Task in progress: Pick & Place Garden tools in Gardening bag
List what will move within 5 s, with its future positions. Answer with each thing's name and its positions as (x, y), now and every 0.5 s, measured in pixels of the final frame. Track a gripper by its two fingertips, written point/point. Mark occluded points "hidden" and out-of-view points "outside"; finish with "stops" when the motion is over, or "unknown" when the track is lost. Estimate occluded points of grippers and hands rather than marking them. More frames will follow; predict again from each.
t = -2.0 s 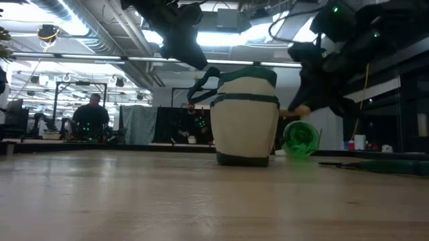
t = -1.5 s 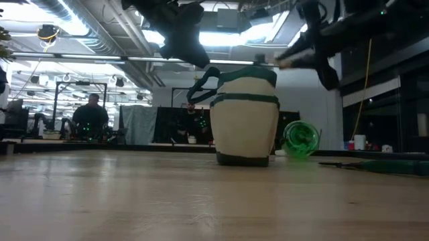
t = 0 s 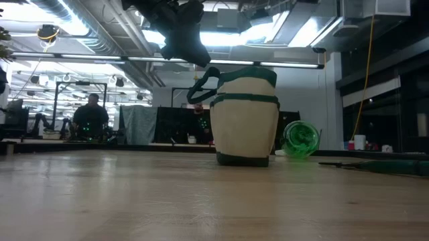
wooden-handled garden tool: hidden hidden hidden hidden hidden hidden hidden (241, 9) (234, 18) (233, 21) (235, 24)
robot's left gripper: (205, 66)/(208, 62) (228, 32)/(229, 24) outside outside outside outside outside outside (237, 11)/(237, 6) (237, 16)/(238, 11) (242, 15)/(242, 9)
robot's right gripper: outside outside outside outside outside outside outside outside/(252, 12) (252, 25)/(259, 36) (266, 56)/(274, 63) (272, 64)/(281, 71)

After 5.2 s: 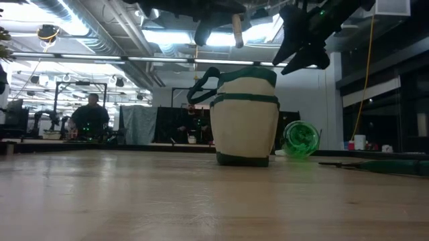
wooden-handled garden tool: (237, 25) (235, 40) (240, 57) hidden hidden hidden hidden hidden hidden hidden hidden
green spray bottle: (300, 139) (300, 139) (300, 139) (300, 139) (300, 139) (300, 139) (300, 139) (300, 139) (300, 139) (306, 139) (326, 138)
robot's left gripper: (243, 17)/(244, 11) (242, 31)/(243, 27) (248, 65)/(251, 60) (244, 81)/(248, 75) (243, 82)/(250, 71) (259, 43)/(262, 29) (247, 26)/(248, 15) (238, 39)/(241, 30) (230, 48)/(233, 41) (227, 52)/(230, 45) (230, 49)/(233, 42)
robot's right gripper: (274, 65)/(282, 74) (280, 65)/(288, 77) (281, 61)/(289, 74) (282, 59)/(289, 73) (282, 60)/(289, 73) (281, 61)/(289, 73) (278, 69)/(291, 80) (278, 97)/(290, 104) (277, 127)/(290, 133) (281, 136)/(294, 141) (285, 115)/(299, 124)

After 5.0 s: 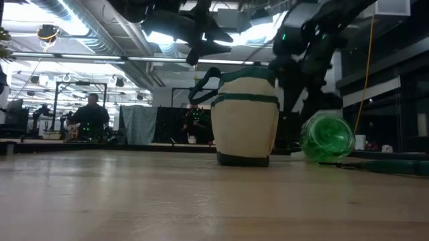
green spray bottle: (326, 138) (326, 138) (328, 138) (335, 139) (342, 139) (327, 114) (312, 88) (299, 66) (293, 61) (286, 55) (284, 55)
robot's left gripper: (230, 49)/(233, 42) (234, 47)/(236, 38) (236, 47)/(238, 38) (231, 57)/(233, 48) (228, 60)/(231, 52) (230, 57)/(233, 49) (236, 35)/(238, 25) (239, 24)/(241, 13) (238, 29)/(240, 19) (237, 31)/(242, 17) (250, 39)/(258, 24)
robot's right gripper: (285, 115)/(299, 124) (304, 108)/(320, 112) (303, 131)/(319, 135) (306, 156)/(323, 157) (312, 160)/(322, 160) (299, 121)/(309, 125) (285, 79)/(293, 86) (268, 61)/(274, 68) (262, 45)/(267, 46) (262, 46)/(267, 46) (261, 49)/(265, 48)

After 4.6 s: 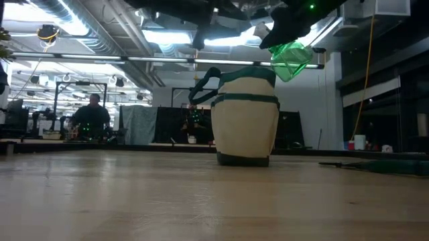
green spray bottle: (285, 54) (284, 55) (284, 55) (285, 54) (284, 54) (277, 50) (260, 42) (252, 36) (253, 33) (245, 46) (237, 72)
robot's left gripper: (238, 34)/(245, 19) (253, 43)/(262, 28) (260, 42)/(267, 27) (262, 37)/(264, 33) (259, 39)/(260, 36) (252, 38)/(253, 35) (237, 26)/(238, 24) (228, 16)/(229, 13) (228, 9)/(229, 5) (228, 26)/(229, 22) (222, 47)/(224, 45)
robot's right gripper: (262, 47)/(266, 47) (260, 48)/(265, 47) (260, 48)/(264, 47) (260, 48)/(264, 48) (259, 48)/(264, 47) (257, 41)/(264, 43) (263, 5)/(270, 14) outside/(294, 5) (293, 16)/(299, 30) (289, 40)/(296, 52) (289, 43)/(297, 55)

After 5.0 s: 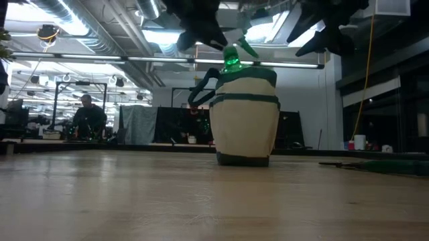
robot's left gripper: (222, 47)/(224, 45) (225, 71)/(226, 69) (227, 85)/(229, 81) (227, 77)/(230, 69) (229, 31)/(229, 24) (236, 79)/(236, 78) (231, 88)/(231, 88) (207, 20)/(207, 20) (191, 9)/(191, 8) (187, 30)/(188, 28) (189, 28)/(190, 24)
robot's right gripper: (289, 43)/(297, 55) (289, 44)/(297, 56) (289, 44)/(297, 56) (289, 44)/(297, 56) (291, 45)/(299, 57) (290, 44)/(299, 57) (290, 44)/(299, 57) (297, 36)/(304, 52) (316, 57)/(322, 74) (340, 91)/(345, 104) (336, 103)/(344, 113)

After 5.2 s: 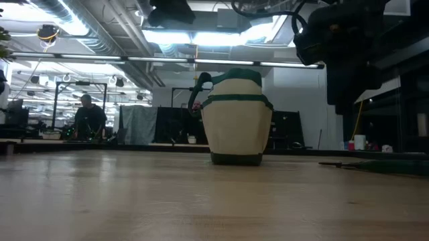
green-handled pruning shears: (382, 167) (382, 167) (382, 167) (382, 167) (382, 167) (382, 167) (375, 167) (352, 131) hidden hidden hidden
robot's left gripper: (192, 24)/(193, 20) (195, 16)/(197, 12) (202, 7)/(204, 3) (211, 17)/(212, 13) (214, 16)/(215, 12) (213, 17)/(214, 12) (216, 14)/(217, 9) (216, 14)/(217, 9) (216, 14)/(217, 8) outside outside
robot's right gripper: (331, 105)/(338, 114) (331, 100)/(338, 111) (347, 101)/(354, 112) (356, 107)/(361, 117) (377, 128)/(381, 134) (394, 170)/(401, 173) (391, 173)/(392, 173) (353, 134)/(354, 136) (309, 27)/(309, 30) outside outside

